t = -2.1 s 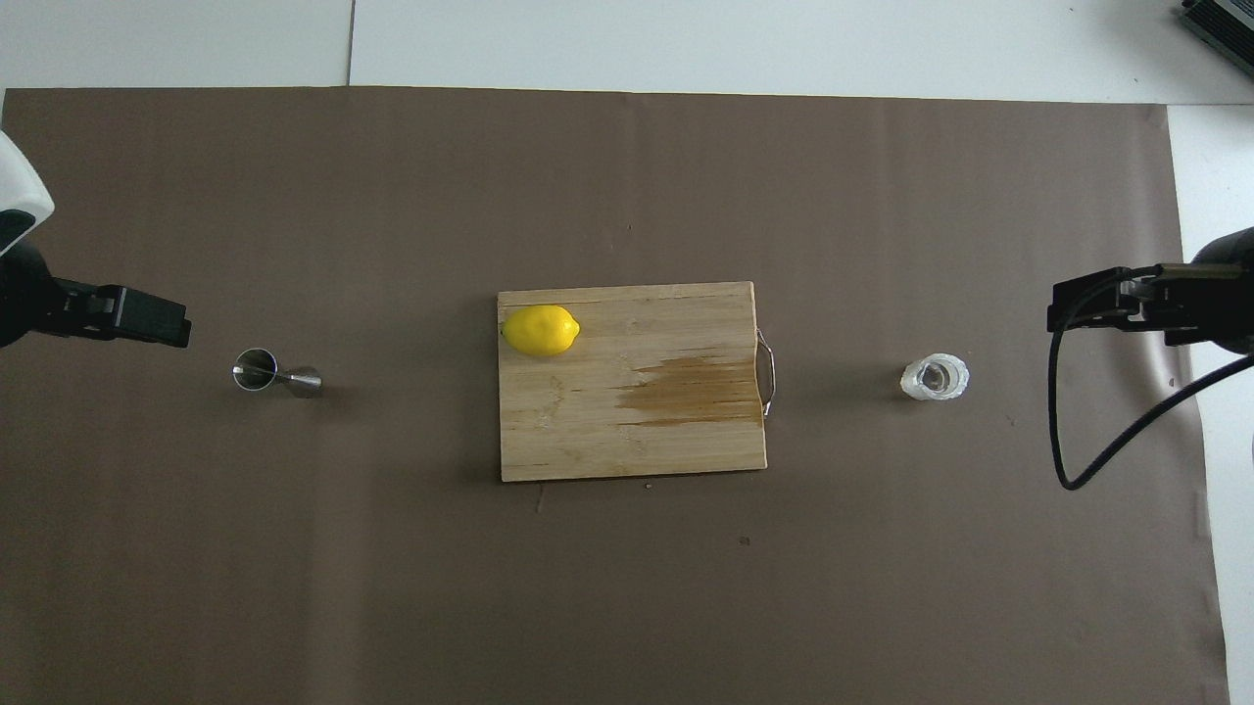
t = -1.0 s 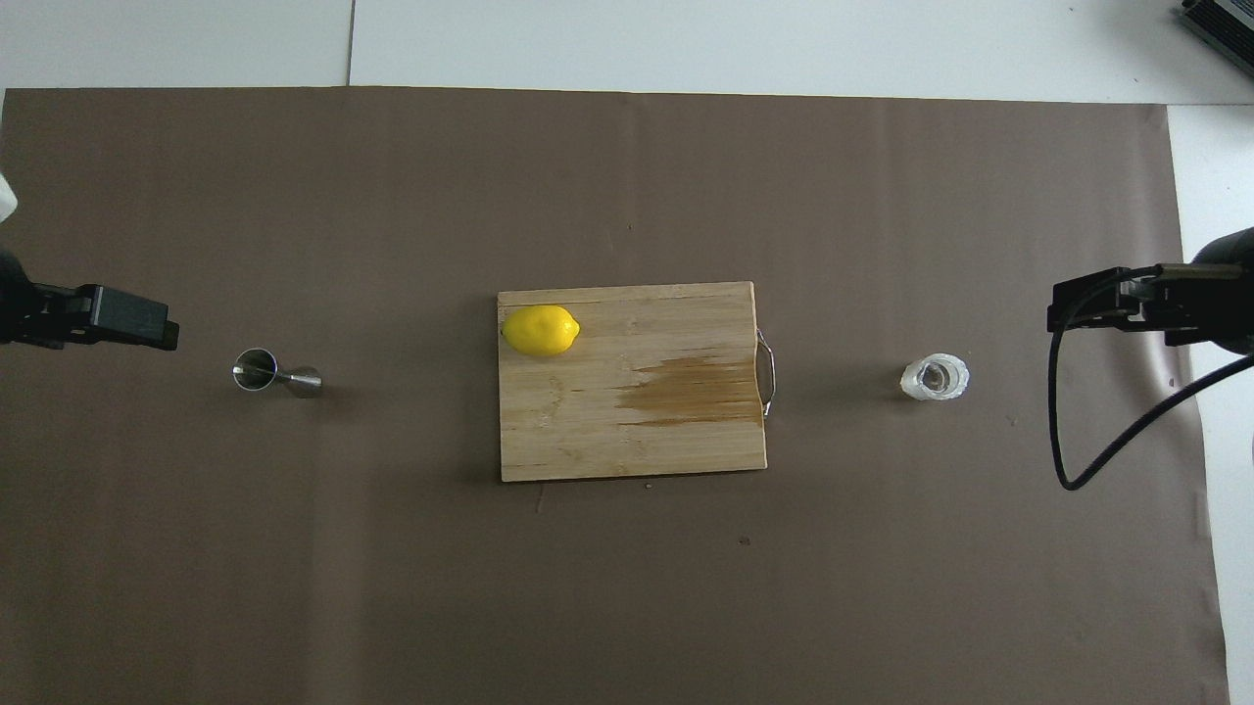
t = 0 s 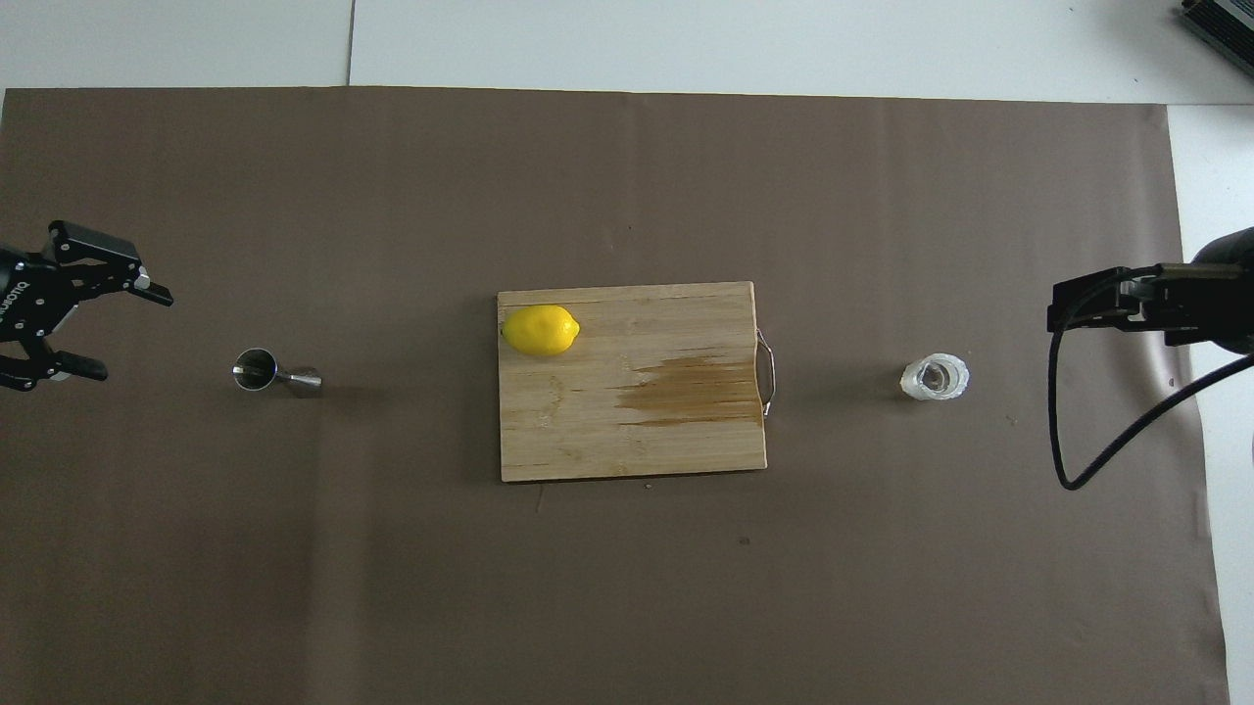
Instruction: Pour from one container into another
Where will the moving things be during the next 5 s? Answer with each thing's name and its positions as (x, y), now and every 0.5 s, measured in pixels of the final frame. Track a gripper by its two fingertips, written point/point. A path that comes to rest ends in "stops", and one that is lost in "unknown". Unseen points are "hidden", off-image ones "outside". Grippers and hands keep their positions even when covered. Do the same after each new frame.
robot's left gripper: (162, 298)/(97, 365) (158, 280)/(133, 370) (146, 294)/(156, 383) (154, 339)/(190, 408) (202, 352)/(244, 412) (211, 348)/(258, 404) (227, 346)/(276, 400) (231, 349)/(279, 401) stops

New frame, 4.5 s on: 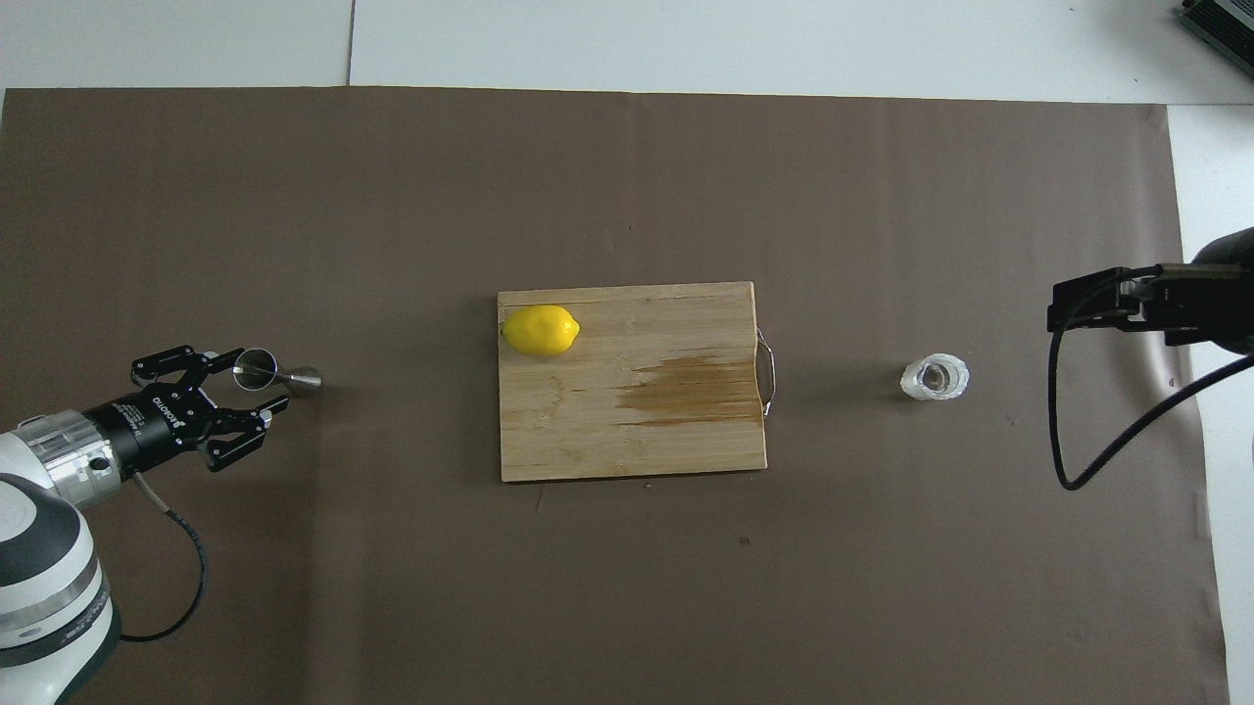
metal jigger: (274, 374) (274, 374) (278, 376) (277, 374) (274, 350) (313, 305) (444, 296) (583, 310) (647, 335) (680, 358) (685, 369)
robot's left gripper: (237, 352)/(278, 396) (238, 352)/(278, 393) (247, 352)/(282, 389) (253, 355)/(280, 383) (249, 335)/(276, 364) (264, 278)/(289, 313) (410, 267)/(434, 302) (568, 287)/(601, 316) (647, 309)/(680, 337) (674, 343)/(704, 371) (666, 344)/(706, 382)

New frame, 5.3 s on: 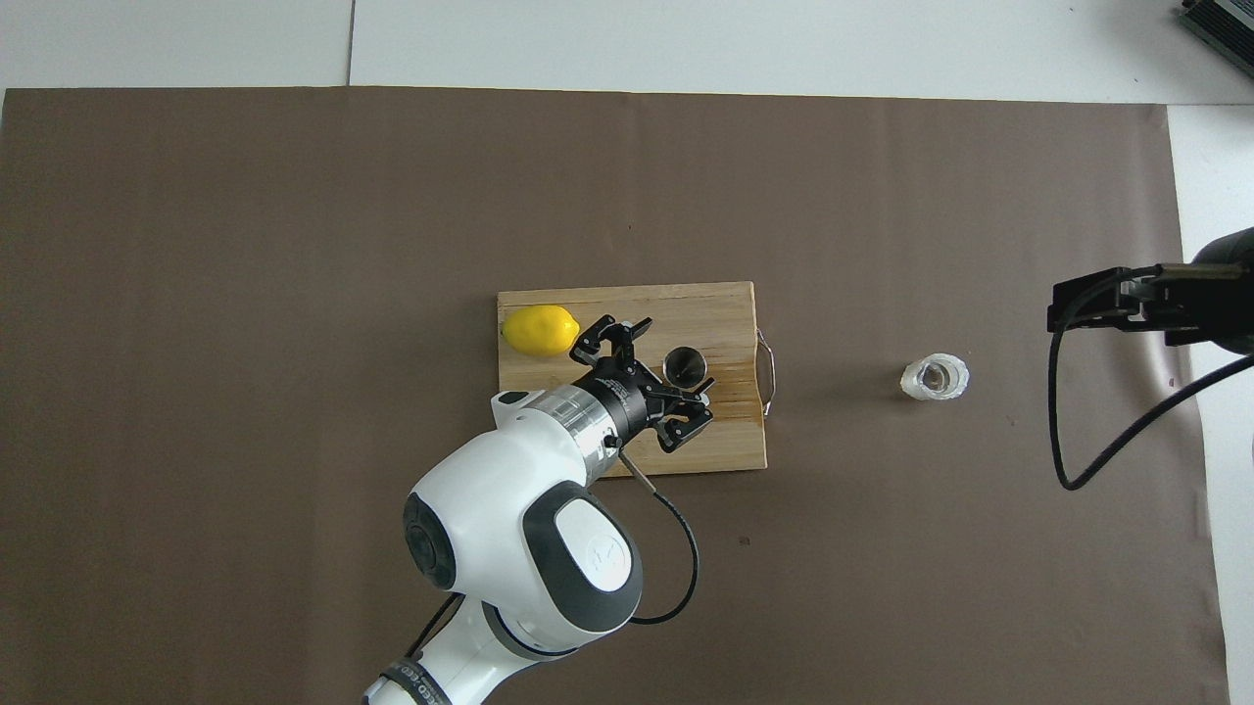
robot's left gripper: (651, 326)/(708, 380) (620, 277)/(682, 336) (522, 223)/(563, 306) (447, 208)/(469, 300) (431, 185)/(427, 279) (363, 147)/(339, 239) (357, 221)/(285, 275) (260, 285)/(167, 298) (181, 324)/(73, 320) (170, 351)/(59, 345) (171, 337)/(60, 331)
robot's right gripper: (1168, 330)/(1057, 318) (1176, 331)/(1065, 317) (1162, 329)/(1052, 325) (1087, 324)/(993, 353) (1066, 320)/(1016, 390) (995, 328)/(990, 400) (983, 337)/(992, 408) (956, 335)/(971, 403) (917, 343)/(933, 409) (914, 344)/(931, 409) (912, 355)/(923, 400)

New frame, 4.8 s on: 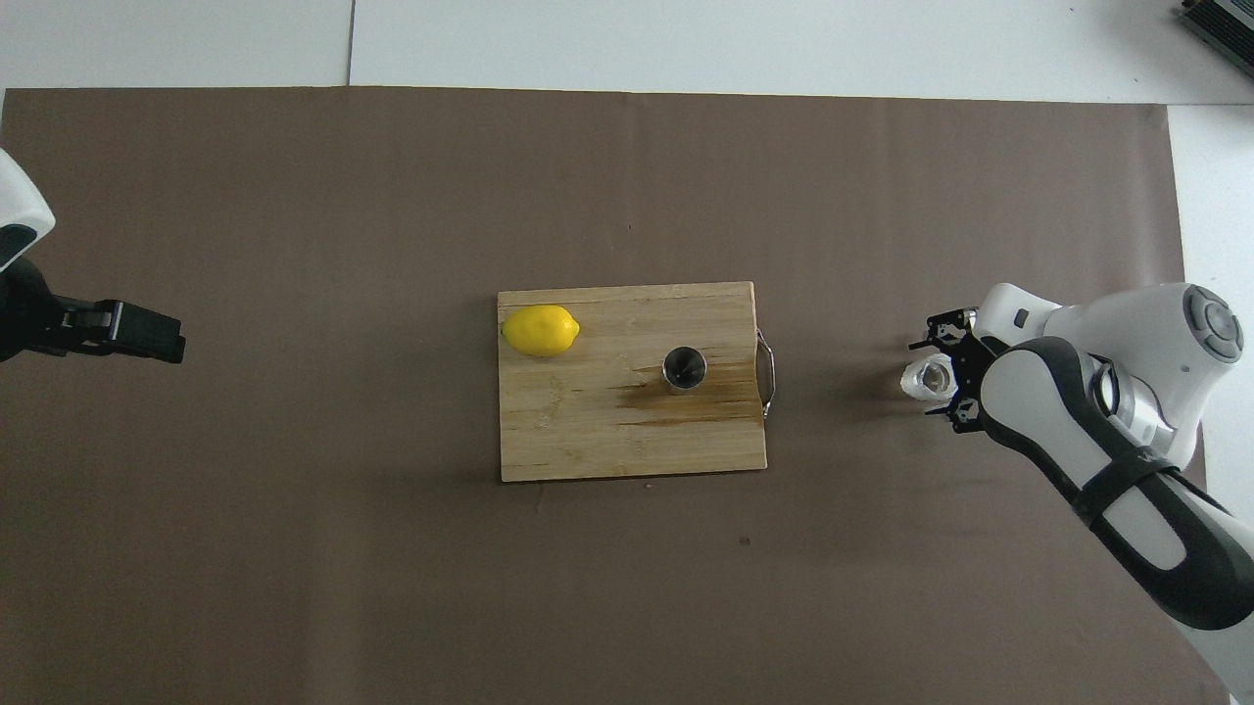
small clear glass: (935, 378) (933, 375) (920, 367) (887, 360) (851, 357) hidden hidden (749, 354) (733, 359) stops
robot's left gripper: (170, 349)/(59, 343) (162, 328)/(52, 324) stops
robot's right gripper: (913, 347)/(929, 407) (913, 359)/(921, 395) (910, 345)/(918, 382) (879, 342)/(884, 382) (848, 341)/(851, 383) (796, 348)/(797, 392) (751, 344)/(753, 389) (743, 336)/(749, 381) (723, 336)/(731, 379) (732, 331)/(740, 374) (733, 331)/(744, 374)

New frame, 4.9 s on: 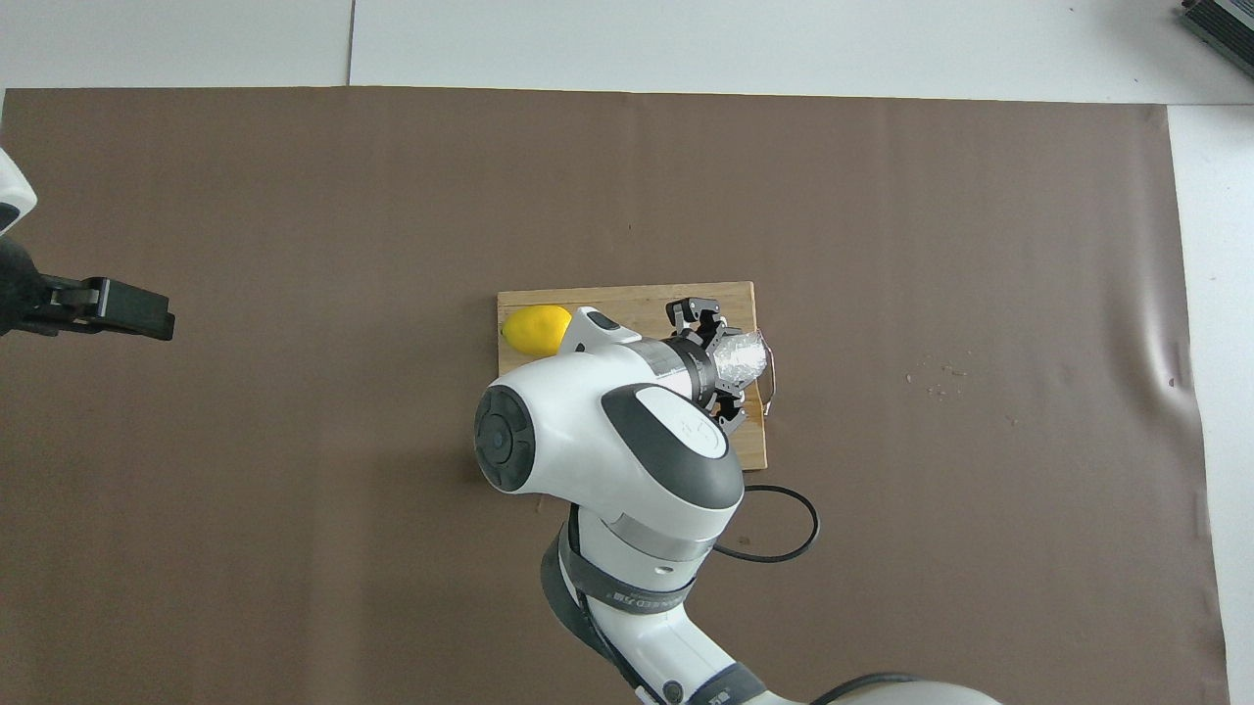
small clear glass: (737, 358) (738, 355) (740, 354) (747, 351) (758, 353) (767, 348) hidden (809, 327) (878, 340) (939, 364) (947, 375)
robot's right gripper: (734, 332)/(744, 375) (736, 327)/(747, 370) (738, 327)/(750, 370) (744, 323)/(754, 367) (755, 328)/(761, 373) (757, 322)/(760, 366) (778, 319)/(780, 362) (807, 312)/(809, 353) (873, 322)/(877, 359) (932, 349)/(938, 385) (930, 355)/(938, 400)

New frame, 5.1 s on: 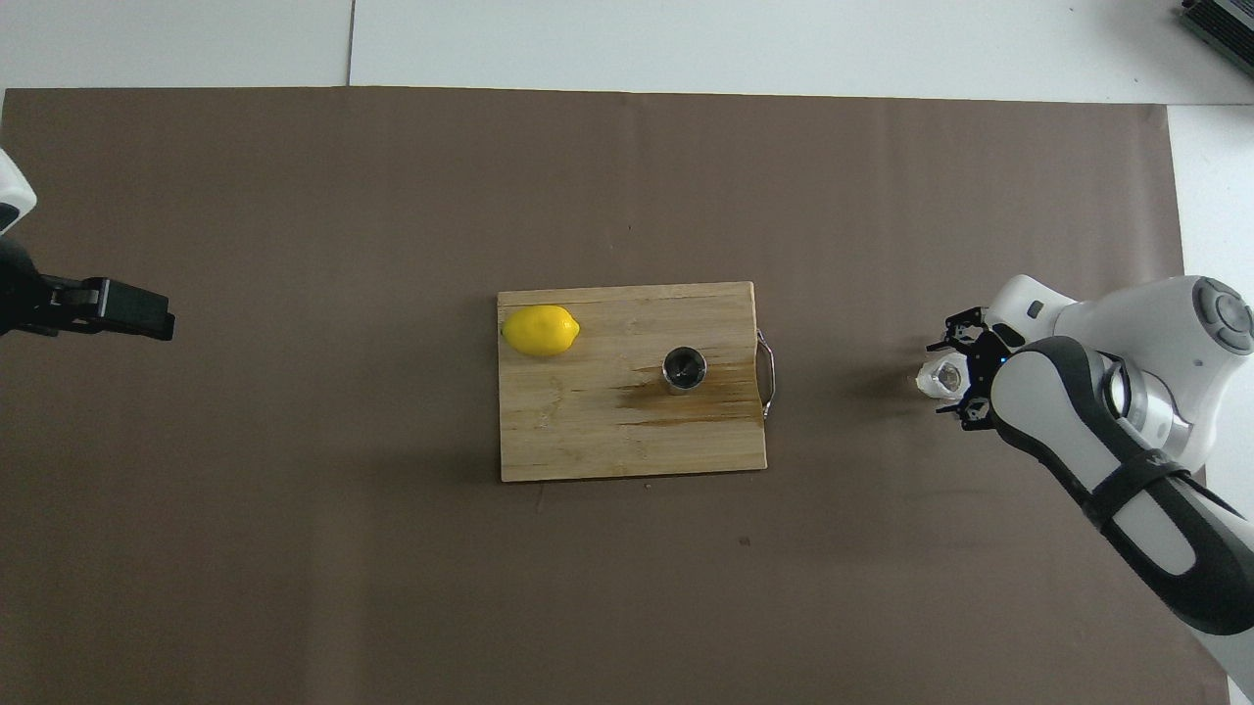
robot's right gripper: (931, 350)/(940, 404) (950, 332)/(954, 401) (1026, 268)/(1016, 346) (1070, 227)/(1015, 302) (1120, 241)/(1021, 268) (1158, 263)/(1052, 246) (1168, 336)/(1057, 318) (1161, 334)/(1051, 320) stops

